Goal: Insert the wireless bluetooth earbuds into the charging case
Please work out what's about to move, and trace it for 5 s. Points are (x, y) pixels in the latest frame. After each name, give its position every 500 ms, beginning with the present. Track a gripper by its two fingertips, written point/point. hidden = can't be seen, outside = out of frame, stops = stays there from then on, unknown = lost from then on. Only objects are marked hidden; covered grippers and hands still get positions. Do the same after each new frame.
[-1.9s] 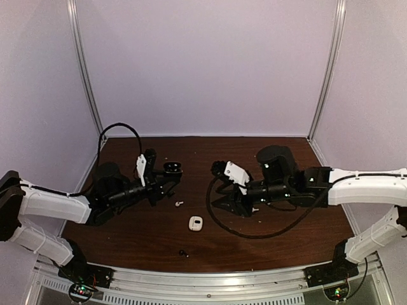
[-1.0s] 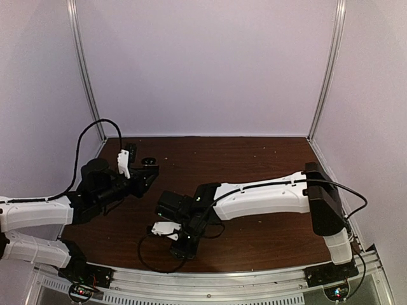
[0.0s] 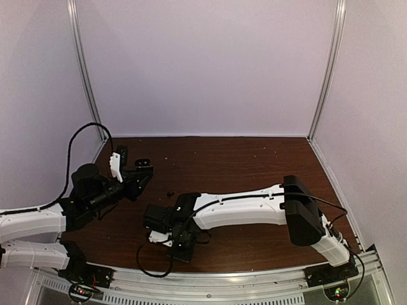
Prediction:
black charging case: (143, 165) (144, 166) (145, 166) (150, 163) (165, 162) (180, 162) (185, 164) stops
black earbud: hidden hidden hidden hidden (193, 165) (192, 161) (190, 159) stops
robot's left gripper: (147, 172)/(151, 173) (148, 173)/(152, 175) (149, 174)/(153, 176) (152, 169)/(156, 171) (168, 169)/(171, 173) (185, 167)/(187, 172) (190, 170)/(192, 176) stops
robot's right gripper: (180, 259)/(183, 249) (181, 257)/(184, 249) (181, 256)/(183, 250) (185, 230)/(187, 226) (193, 167)/(195, 163) (188, 160)/(190, 155) stops

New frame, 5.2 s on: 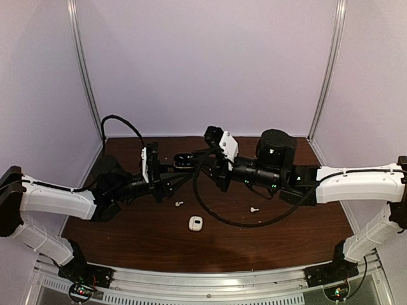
black charging case: (184, 162) (184, 162) (184, 161) (184, 162) (184, 162) (184, 163) (186, 167) (188, 170) stops
black earbud: (189, 158) (189, 158) (188, 157) (189, 158) (189, 158) (189, 160) (190, 163) (193, 167) stops
robot's left gripper: (190, 168)/(192, 174) (190, 168)/(192, 174) (190, 167)/(191, 173) (190, 167)/(191, 173) (189, 166)/(191, 172) (190, 168)/(191, 174) (192, 173)/(192, 180) (194, 175)/(194, 182) stops
robot's right gripper: (190, 159)/(193, 154) (190, 158)/(193, 154) (189, 159)/(191, 154) (189, 162)/(192, 155) (189, 169)/(193, 160) (193, 173)/(201, 154) (197, 169)/(203, 152) (194, 176)/(200, 159) (191, 179)/(199, 162) (192, 180)/(200, 157) (193, 175)/(202, 155)

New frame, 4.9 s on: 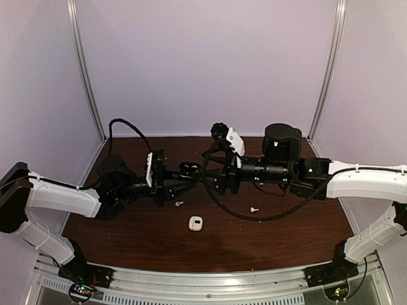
black charging case: (190, 171) (190, 171) (191, 171) (186, 168) (171, 159) (145, 145) (135, 143) (135, 144) (138, 146) (140, 148) (142, 150)
black earbud: (195, 168) (195, 168) (195, 168) (190, 164) (175, 155) (148, 141) (138, 140) (139, 141) (141, 143) (143, 145) (145, 147)
robot's left gripper: (195, 176)/(195, 183) (195, 176)/(196, 183) (196, 176)/(196, 183) (195, 175)/(196, 182) (177, 165)/(178, 171) (148, 149)/(152, 151) (139, 148)/(143, 150) (140, 149)/(144, 151) (142, 151)/(146, 153) (144, 153)/(148, 154) (146, 155)/(150, 157)
robot's right gripper: (193, 175)/(202, 155) (191, 171)/(200, 154) (188, 174)/(197, 156) (204, 176)/(209, 154) (207, 157)/(215, 147) (177, 177)/(186, 168) (167, 201)/(174, 192) (166, 196)/(172, 189) (174, 193)/(177, 190) (213, 192)/(216, 190) (212, 210)/(219, 206)

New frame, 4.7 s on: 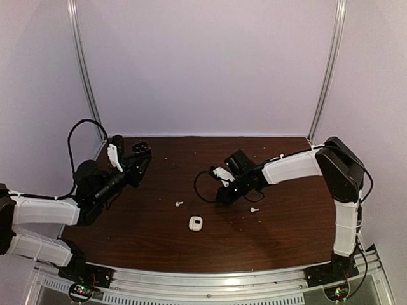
black charging case: (141, 150) (142, 150) (141, 149) (141, 149) (141, 149) (141, 149) (141, 148) (142, 148) (145, 148) (157, 148) (170, 149)
black earbud: (144, 147) (145, 147) (144, 146) (144, 146) (144, 146) (144, 146) (145, 145) (145, 144) (148, 145) (161, 145) (174, 145)
robot's left gripper: (145, 154)/(149, 156) (146, 155)/(150, 156) (146, 154)/(149, 156) (146, 154)/(150, 156) (146, 154)/(150, 156) (146, 154)/(150, 156) (146, 153)/(150, 154) (146, 152)/(150, 154) (147, 153)/(151, 155) (154, 155)/(157, 158) (171, 154)/(174, 158)
robot's right gripper: (217, 201)/(220, 199) (213, 210)/(221, 204) (214, 215)/(220, 207) (212, 209)/(215, 205) (217, 204)/(222, 199) (218, 202)/(223, 198) (220, 204)/(224, 200) (221, 204)/(225, 200) (223, 204)/(225, 202) (219, 176)/(222, 174) (208, 138)/(211, 135)

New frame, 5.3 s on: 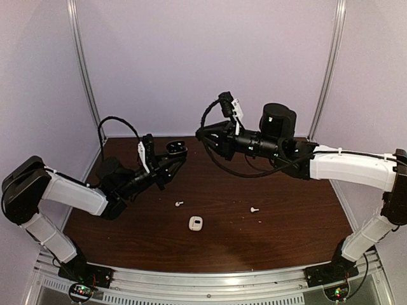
black charging case: (177, 149) (181, 149) (183, 150) (182, 149) (182, 149) (182, 149) (184, 152) (183, 153) (180, 154) (161, 148) (154, 146)
black earbud: (181, 146) hidden hidden hidden hidden hidden hidden hidden (182, 151) (165, 145) (157, 142)
black earbud: (197, 135) (185, 140) (178, 146) (177, 146) (177, 145) (177, 146) (178, 148) (183, 147) (196, 138) (207, 142) hidden
robot's left gripper: (181, 154)/(184, 158) (187, 151)/(191, 156) (189, 152)/(194, 157) (188, 150)/(193, 155) (187, 148)/(192, 153) (189, 151)/(194, 156) (190, 153)/(195, 159) (191, 155)/(196, 161) (184, 157)/(189, 162) (161, 150)/(166, 153) (156, 150)/(161, 153)
robot's right gripper: (196, 134)/(199, 131) (183, 137)/(186, 134) (179, 141)/(182, 139) (180, 146)/(183, 144) (183, 142)/(186, 140) (180, 145)/(184, 143) (179, 147)/(184, 145) (181, 150)/(185, 147) (194, 138)/(197, 135) (209, 190)/(212, 187) (221, 232)/(223, 229)

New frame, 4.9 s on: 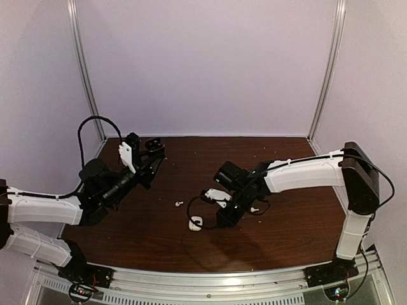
robot's right gripper: (219, 227)/(221, 224) (229, 242)/(232, 236) (229, 244)/(233, 236) (230, 244)/(233, 236) (231, 243)/(234, 237) (231, 241)/(233, 236) (226, 234)/(230, 227) (222, 232)/(228, 225) (224, 237)/(227, 232) (232, 255)/(235, 250) (236, 261)/(240, 253)

